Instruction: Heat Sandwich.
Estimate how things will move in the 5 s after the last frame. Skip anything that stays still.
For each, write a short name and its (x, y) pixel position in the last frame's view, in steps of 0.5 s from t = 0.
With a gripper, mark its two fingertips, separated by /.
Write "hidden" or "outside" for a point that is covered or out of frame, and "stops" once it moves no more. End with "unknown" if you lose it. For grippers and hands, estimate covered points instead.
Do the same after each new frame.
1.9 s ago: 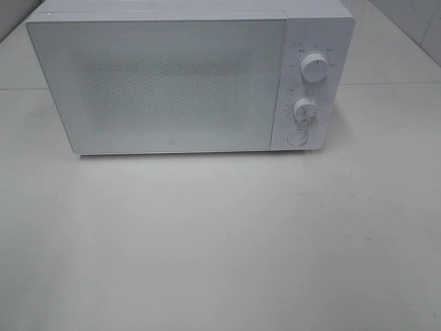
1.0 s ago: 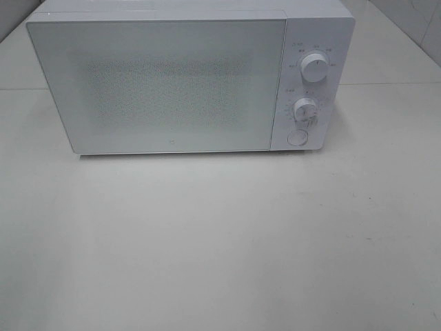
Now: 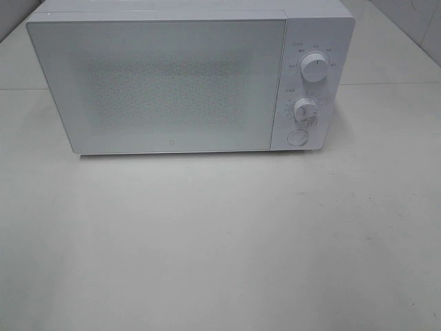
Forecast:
black robot gripper: outside outside outside outside (342, 104)/(346, 98) (308, 140)/(313, 135) (294, 154)/(300, 150) (298, 155)/(303, 150) (305, 158)/(308, 152) (312, 161)/(314, 154) (313, 164)/(314, 157)

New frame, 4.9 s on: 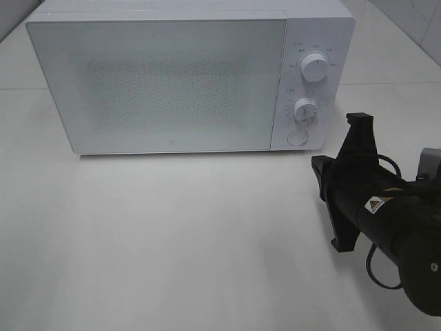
white microwave door: (165, 87) (165, 87) (165, 87) (165, 87) (165, 87) (165, 90) (151, 107) (120, 141) (102, 153) stops
black robot gripper: (313, 165)/(314, 158) (312, 159)/(313, 153) (307, 148)/(307, 141) (294, 142)/(294, 136) (291, 141)/(292, 135) (291, 140)/(291, 135) (290, 140)/(291, 134) (290, 140)/(291, 134) (290, 140)/(291, 134) (292, 141)/(293, 136) (301, 153)/(301, 147)

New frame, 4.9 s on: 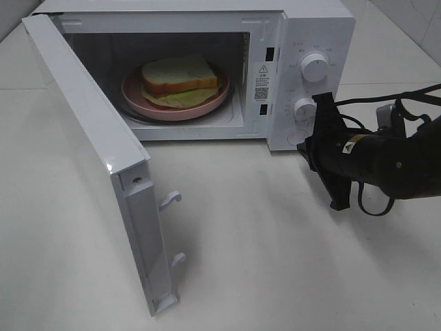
black robot gripper: (298, 150)/(298, 145) (311, 163)/(313, 158) (324, 176)/(327, 170) (331, 183)/(335, 179) (336, 171)/(336, 165) (334, 169)/(338, 163) (342, 188)/(344, 183) (343, 200)/(346, 194) (318, 177)/(321, 171) (264, 151)/(269, 142) (232, 140)/(236, 128)

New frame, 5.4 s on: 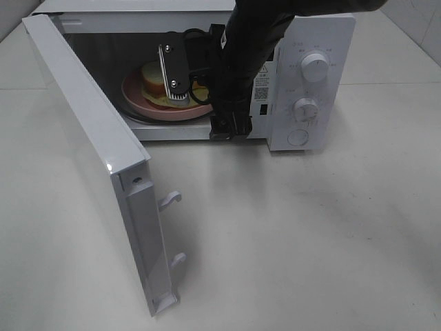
pink plate with sandwich: (176, 89) (176, 89) (176, 89) (176, 88) (178, 88) (179, 92) (180, 102) (181, 111) (183, 111) (197, 111) (219, 123)
black robot gripper: (208, 134)/(212, 120) (192, 128)/(194, 110) (185, 127)/(186, 108) (186, 121)/(187, 108) (189, 115)/(190, 110) (193, 117)/(194, 113) (200, 125)/(202, 120) (208, 132)/(210, 127) (218, 131)/(221, 126) (240, 133)/(242, 128) (266, 148)/(269, 142)

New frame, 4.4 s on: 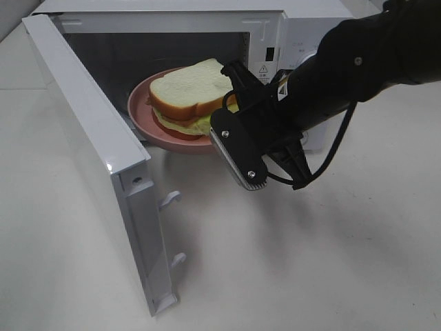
pink plate with sandwich: (193, 108) (215, 120) (237, 132) (268, 146) (316, 157) (367, 151) (420, 145) (439, 142) hidden hidden hidden
black robot gripper: (234, 130)/(237, 125) (261, 145)/(264, 139) (287, 160)/(290, 154) (322, 180)/(326, 173) (366, 196)/(370, 189) (412, 190)/(416, 184) (437, 184)/(438, 178) (440, 180)/(440, 174) (440, 176)/(440, 170) (440, 169)/(440, 162) (440, 165)/(440, 159)

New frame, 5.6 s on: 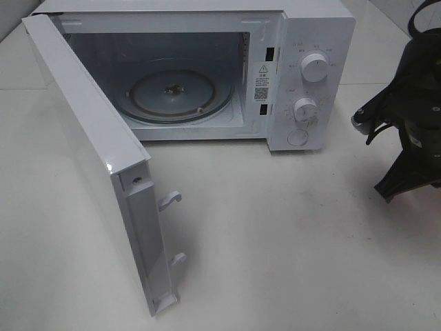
pink plate with sandwich: hidden (440, 176) (440, 187) (440, 191) stops
black robot gripper: (440, 171)/(440, 165) (427, 186)/(431, 181) (412, 198)/(416, 192) (402, 204)/(408, 197) (393, 205)/(407, 195) (383, 205)/(406, 192) (388, 193)/(413, 183) (393, 183)/(418, 175) outside outside outside

